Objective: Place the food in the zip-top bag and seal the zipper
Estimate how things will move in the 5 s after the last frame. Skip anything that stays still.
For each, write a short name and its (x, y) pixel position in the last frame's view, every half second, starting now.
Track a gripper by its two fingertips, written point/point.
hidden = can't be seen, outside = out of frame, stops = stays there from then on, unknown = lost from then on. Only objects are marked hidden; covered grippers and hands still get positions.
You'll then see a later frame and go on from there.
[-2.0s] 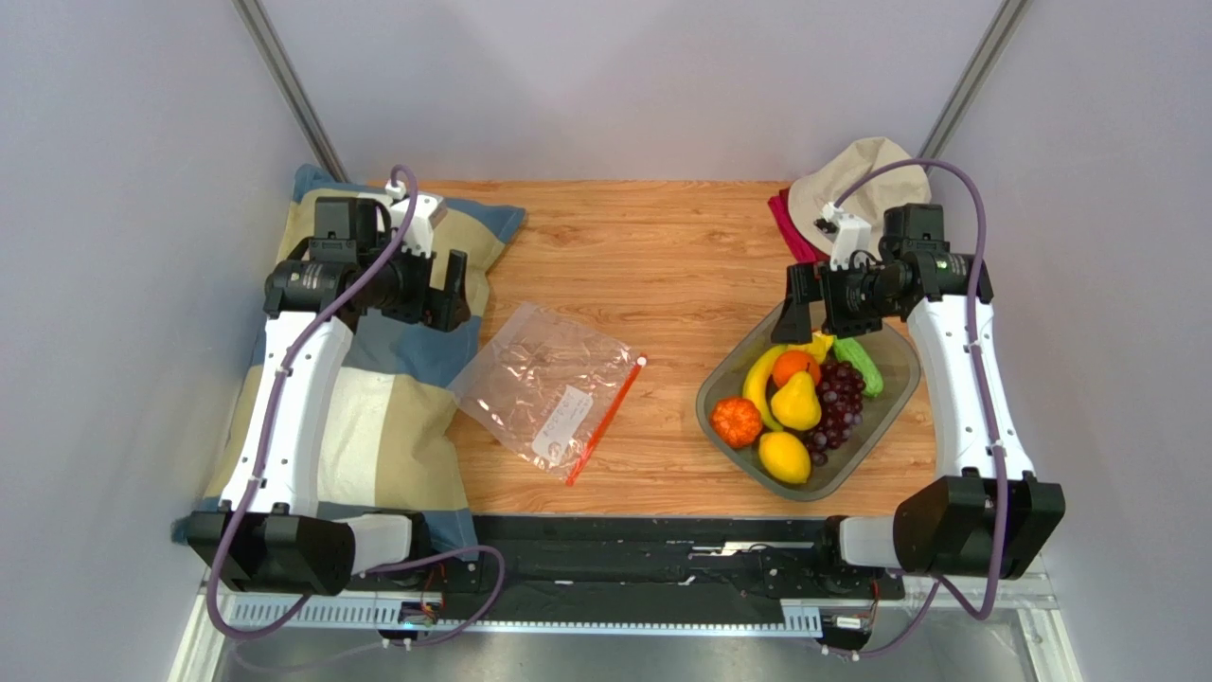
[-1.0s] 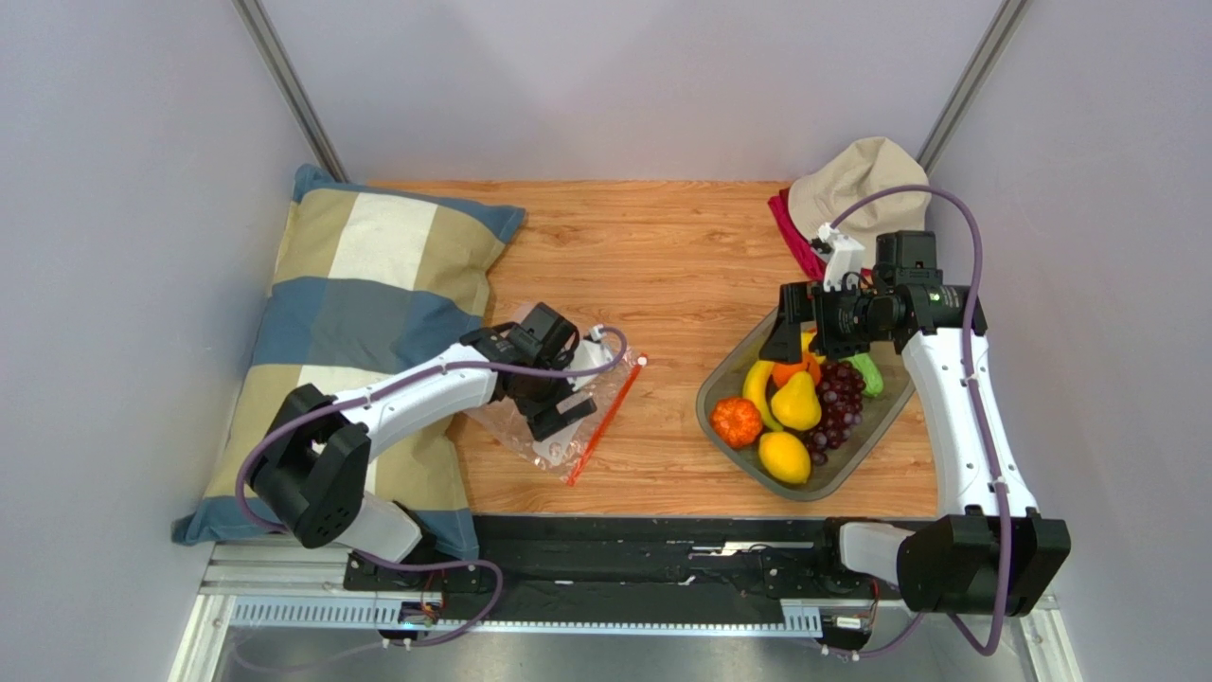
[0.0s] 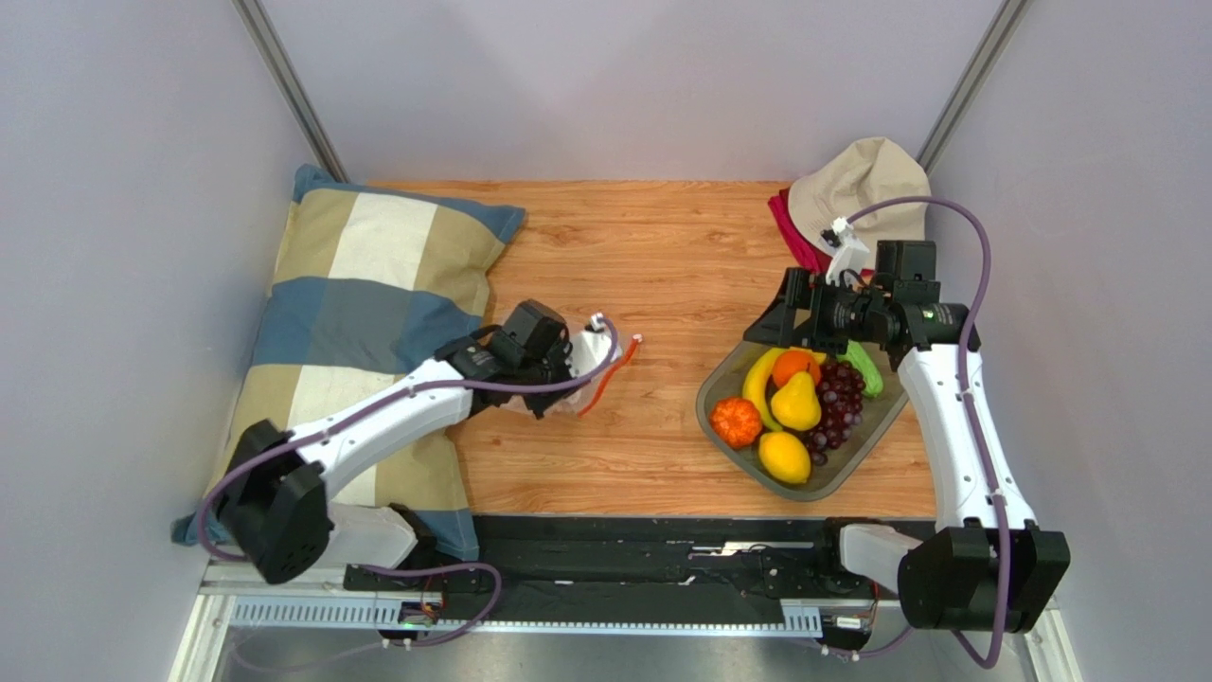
clear zip-top bag with orange zipper: (559, 369) (554, 345) (550, 354) (551, 357) (551, 358) (551, 358) (551, 358) (555, 363) (555, 365) (560, 361) (580, 355)
robot's left gripper: (561, 396)/(561, 396) (563, 346)/(563, 346) (568, 350)/(568, 350) (572, 350)/(572, 350) (569, 357)/(569, 357) (569, 356)/(569, 356) (570, 357)/(570, 357) (575, 362)/(575, 362) stops
robot's right gripper: (745, 335)/(782, 340) (678, 297)/(697, 312) (638, 293)/(649, 311) (622, 286)/(631, 305) (621, 284)/(629, 302) (622, 291)/(628, 304) (622, 293)/(628, 305) (620, 292)/(627, 309) (617, 295)/(624, 311) (613, 310)/(621, 324) (614, 323)/(614, 323)

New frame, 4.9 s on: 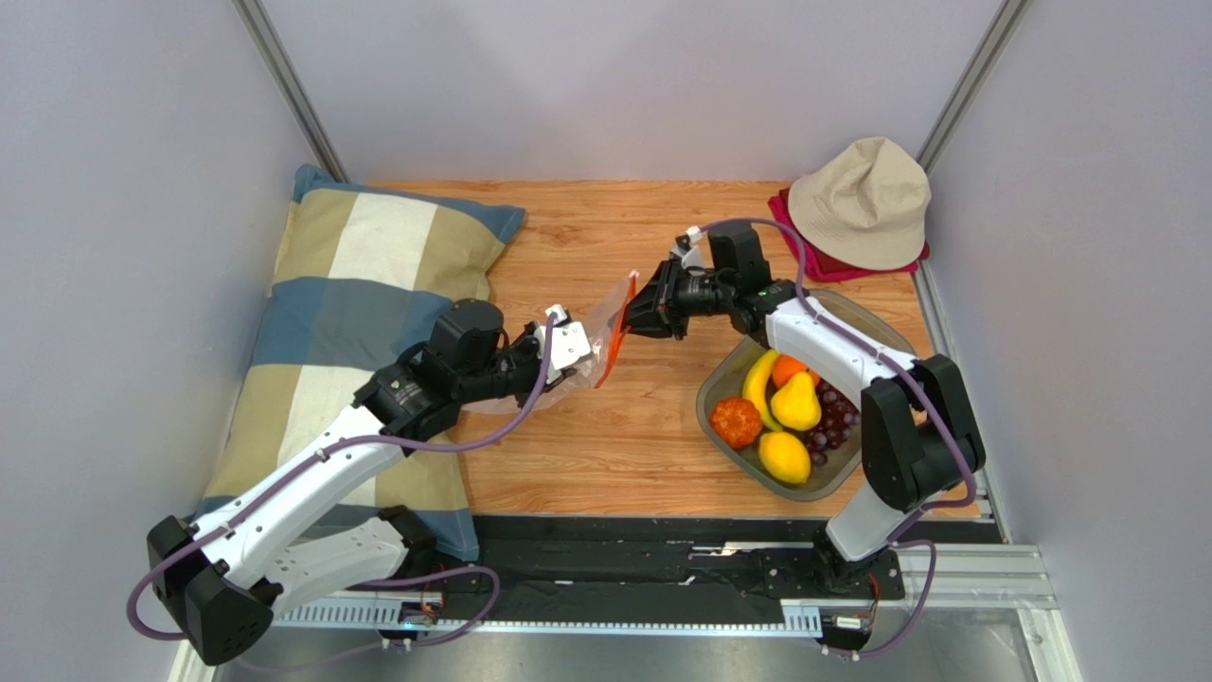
clear zip-top bag with orange zipper: (566, 356) (619, 351) (601, 345) (597, 345) (588, 346) (577, 363) (572, 378) stops
robot's left gripper: (575, 370)/(575, 370) (540, 325)/(575, 362) (584, 314)/(618, 339) (588, 325)/(617, 341) (569, 329)/(569, 329) (534, 349)/(534, 349) (575, 365)/(575, 365) (593, 363)/(593, 363) stops
robot's right gripper: (610, 321)/(612, 324) (633, 318)/(633, 318) (618, 329)/(618, 329) (606, 336)/(606, 336) (609, 338)/(609, 338) (634, 362)/(634, 362) (642, 373)/(670, 361) (734, 362)/(779, 353) (776, 391)/(827, 392) (769, 392)/(815, 395) (781, 382)/(796, 383)

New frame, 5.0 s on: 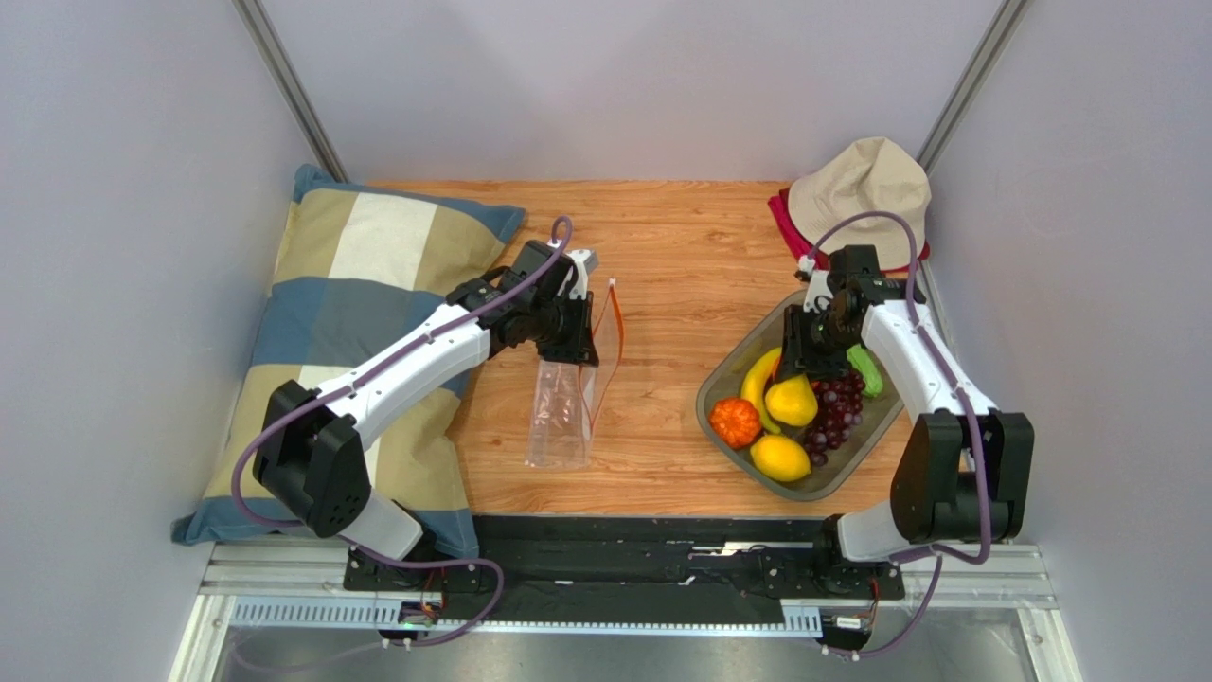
clear zip-top bag with orange zipper: (574, 381) (576, 383) (581, 383) (581, 386) (608, 378) (618, 349) (611, 351) (608, 356) stops
yellow pear: (792, 398) (737, 313) (640, 293) (631, 323) (630, 357) (619, 379) (606, 390) stops
small orange pumpkin: (737, 421) (737, 421) (737, 421) (737, 421) (737, 421) (737, 421) (737, 421) (737, 423) (744, 388) (682, 322) (628, 319)
robot's left gripper: (597, 362)/(597, 362) (605, 364)/(605, 364) (608, 356)/(608, 356) (607, 351)/(607, 351) (612, 349)/(612, 349) (613, 329)/(613, 329) (603, 332)/(603, 332) (599, 336)/(599, 336) (598, 336)/(598, 336) (603, 341)/(603, 341) (609, 338)/(609, 338)
robot's right gripper: (780, 379)/(796, 380) (734, 285)/(748, 289) (630, 264)/(638, 275) (624, 297)/(634, 307) (610, 319)/(647, 317) (671, 310)/(715, 296) (724, 421)/(762, 395) (721, 424)/(753, 403) (736, 409)/(759, 396) (691, 296)/(714, 284) (631, 320)/(656, 307)

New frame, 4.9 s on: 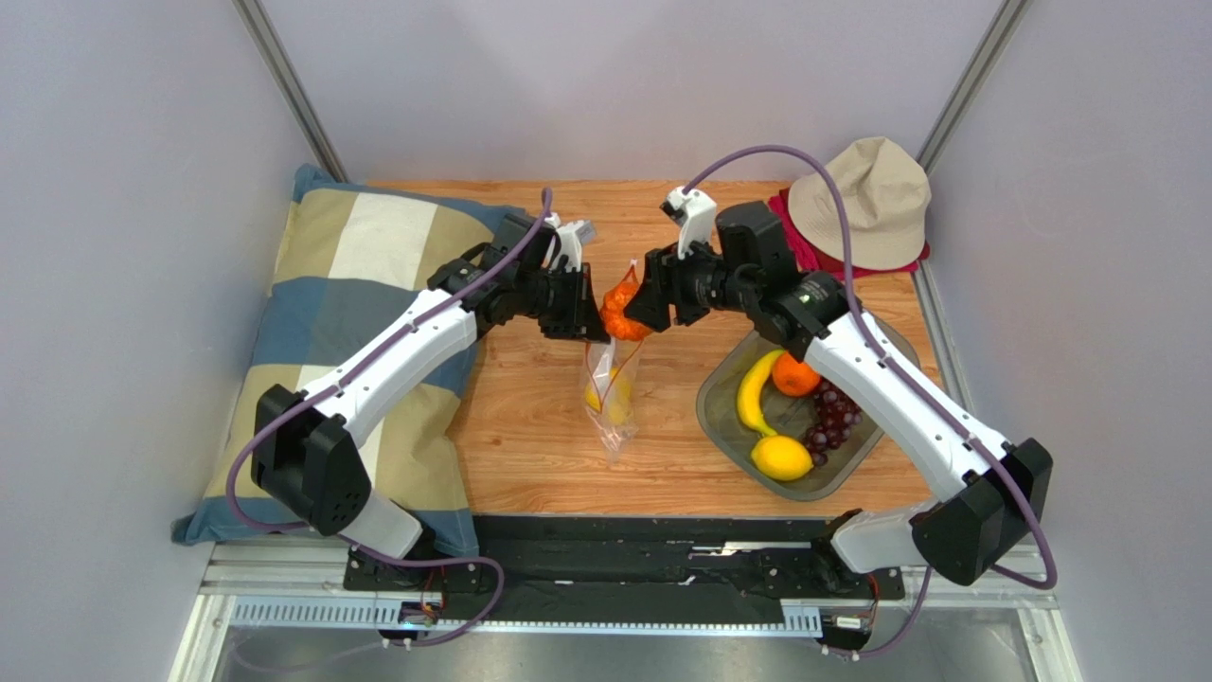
small orange pumpkin: (629, 313) (625, 346) (614, 359) (614, 360) (614, 360) (618, 363) (611, 368) (613, 368) (625, 339) (620, 350) (615, 362)
round orange: (795, 373) (795, 373) (795, 373) (795, 375) (755, 306) (662, 308) (625, 357) (626, 366) (638, 355) (638, 362) (636, 368)
robot's left gripper: (609, 338)/(609, 338) (611, 335)/(611, 335) (611, 333)/(611, 333) (611, 333)/(611, 333) (610, 335)/(610, 335) (612, 337)/(612, 337) (615, 338)/(615, 338) (614, 337)/(614, 337) (587, 316)/(587, 316) (557, 338)/(585, 349) (579, 335)/(585, 338)
robot's right gripper: (629, 309)/(653, 296) (634, 328)/(674, 302) (758, 385)/(805, 367) (773, 396)/(818, 374) (751, 339)/(786, 328) (633, 313)/(657, 292) (622, 334)/(660, 305) (651, 351)/(689, 334) (669, 332)/(669, 332) (658, 351)/(658, 351) (657, 345)/(657, 345)

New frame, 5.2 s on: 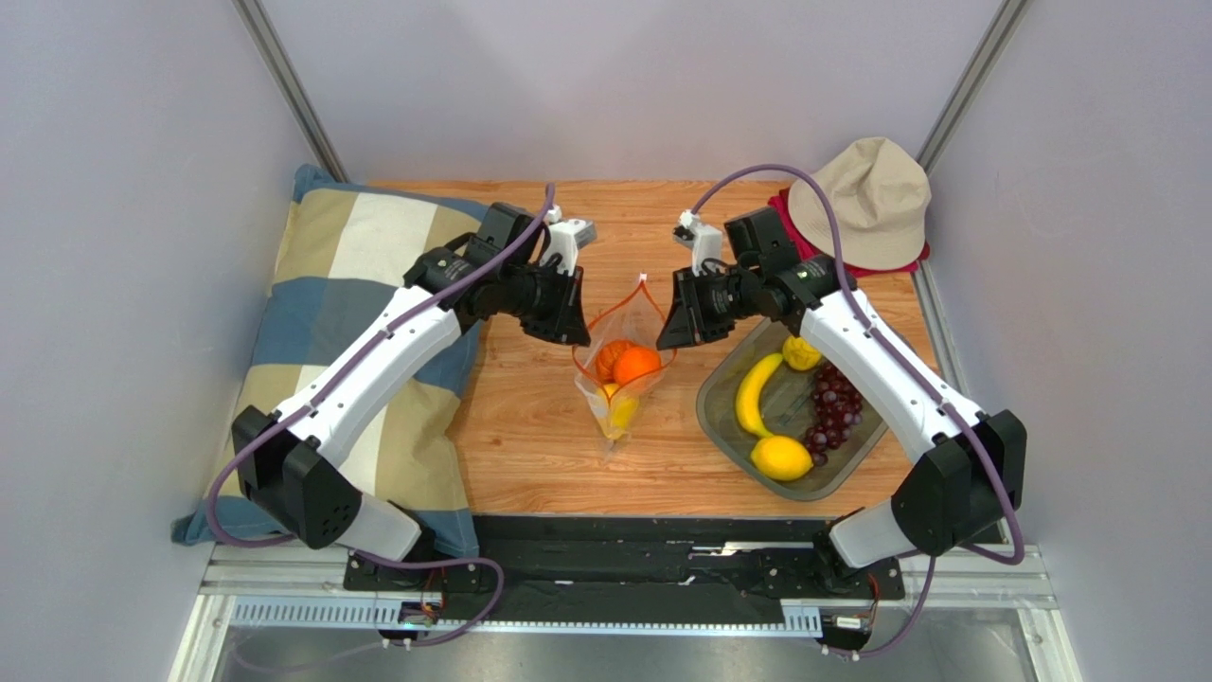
yellow lemon: (780, 457) (780, 457) (780, 457) (779, 440) (702, 309) (641, 309) (620, 347) (612, 397) (612, 403) stops
robot's right gripper: (660, 344)/(663, 343) (752, 428)/(787, 405) (774, 462)/(802, 430) (774, 458)/(789, 438) (700, 296)/(724, 273) (623, 311)/(650, 303) (604, 359)/(629, 344) (598, 385)/(631, 350) (749, 355)/(792, 336) (783, 370)/(825, 350) (792, 380)/(811, 337)

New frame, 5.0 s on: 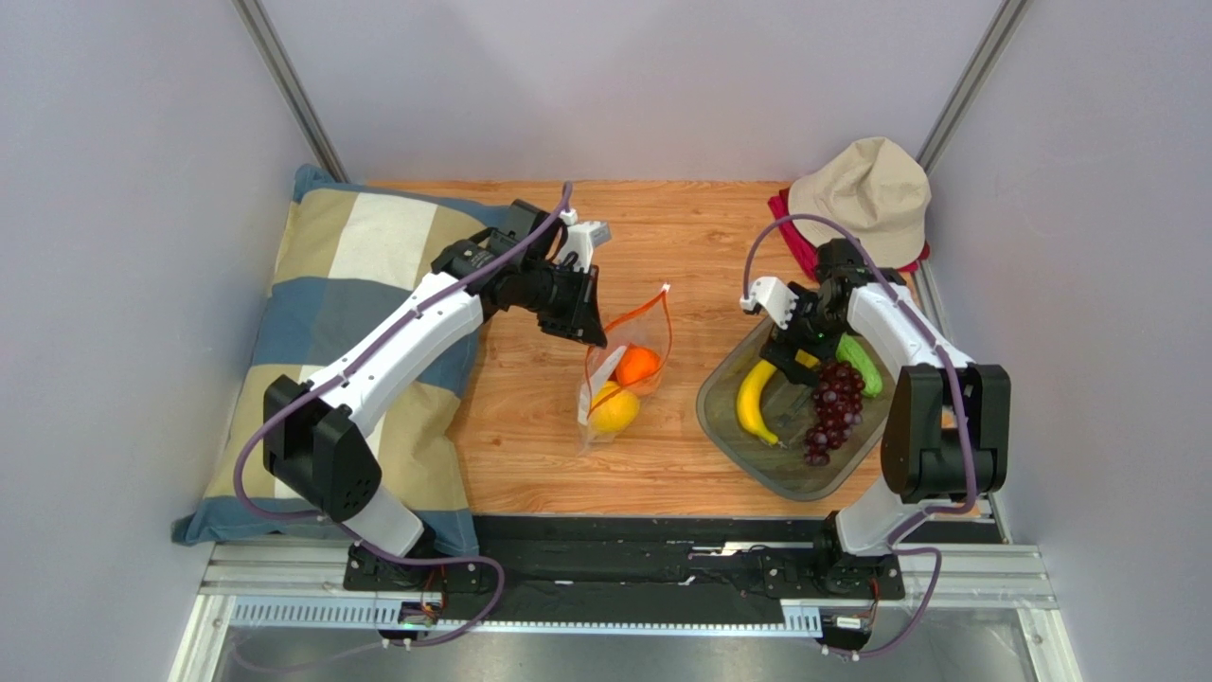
yellow bell pepper: (805, 350) (805, 349) (801, 298) (651, 307) (640, 327) (640, 370) stops
bunch of purple grapes: (833, 407) (833, 407) (833, 407) (833, 407) (833, 407) (833, 407) (833, 407) (833, 407) (830, 397) (798, 327) (702, 265)
robot's right gripper: (793, 380)/(809, 336) (791, 377)/(799, 337) (790, 313)/(803, 286) (642, 329)/(645, 296) (633, 347)/(638, 319) (639, 343)/(657, 298) (795, 352)/(841, 337) (819, 393)/(863, 390) (832, 401)/(834, 401) (817, 321)/(820, 321) (711, 261)/(713, 261)

